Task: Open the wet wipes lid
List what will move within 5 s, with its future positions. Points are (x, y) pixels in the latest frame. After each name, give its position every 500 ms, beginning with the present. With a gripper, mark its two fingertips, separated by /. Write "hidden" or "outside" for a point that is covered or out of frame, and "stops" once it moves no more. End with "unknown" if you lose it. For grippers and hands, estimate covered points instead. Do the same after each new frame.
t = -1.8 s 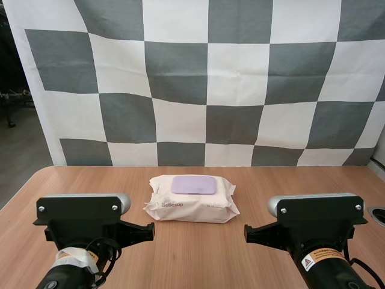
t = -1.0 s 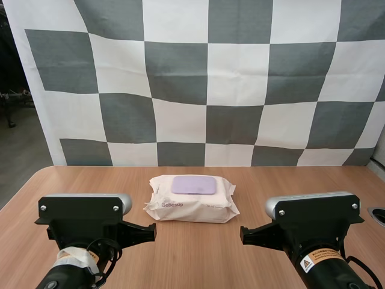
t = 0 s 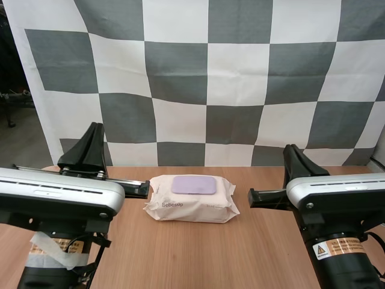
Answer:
robot's left gripper: (97, 128)/(97, 128) (70, 96)/(70, 96) (76, 49)/(76, 49) (96, 129)/(96, 129) (136, 185)/(136, 185) (150, 189)/(150, 189) (158, 185)/(158, 185) (147, 199)/(158, 206) (148, 202)/(159, 209) (151, 201)/(167, 210) (159, 203)/(170, 209)
robot's right gripper: (292, 150)/(292, 150) (338, 104)/(338, 104) (325, 35)/(325, 35) (274, 82)/(274, 82) (276, 144)/(276, 144) (269, 163)/(269, 163) (258, 163)/(258, 163) (217, 177)/(226, 163) (203, 182)/(213, 164) (204, 188)/(213, 172) (204, 187)/(213, 172)

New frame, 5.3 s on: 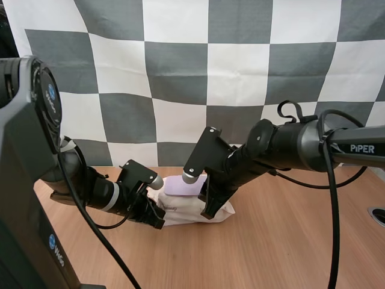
wet wipes pack with purple lid: (188, 200) (191, 214) (193, 214) (195, 214) (195, 213) (195, 212) (195, 212) (194, 211) (191, 210) (189, 209) (188, 209)
robot's left gripper: (163, 218)/(163, 218) (167, 234)/(167, 235) (166, 228)/(167, 228) (168, 228)/(168, 229) (170, 227)/(171, 228) (171, 229)/(172, 229) (173, 230)/(173, 231) (172, 230)/(172, 231) (167, 230)/(169, 234) (151, 197)/(156, 201) (133, 133)/(133, 133)
robot's right gripper: (203, 199)/(211, 183) (203, 218)/(208, 200) (200, 216)/(201, 198) (200, 206)/(202, 191) (201, 198)/(202, 187) (202, 189)/(202, 188) (201, 180)/(201, 180) (198, 179)/(198, 179) (195, 174)/(195, 174) (207, 141)/(208, 140) (263, 96)/(263, 96)

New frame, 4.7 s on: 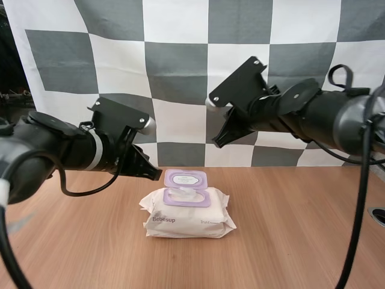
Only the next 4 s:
robot's left gripper: (147, 162)/(147, 162) (120, 140)/(120, 140) (88, 177)/(89, 177) (70, 155)/(70, 155) (58, 161)/(58, 161) (119, 172)/(119, 172) (147, 191)/(147, 191) (135, 201)/(135, 201) (119, 205)/(119, 205)
robot's right gripper: (227, 118)/(227, 118) (268, 106)/(268, 106) (282, 171)/(283, 171) (264, 202)/(264, 202) (274, 180)/(274, 180) (266, 188)/(266, 188) (291, 169)/(291, 169) (273, 186)/(273, 186) (277, 192)/(277, 192)

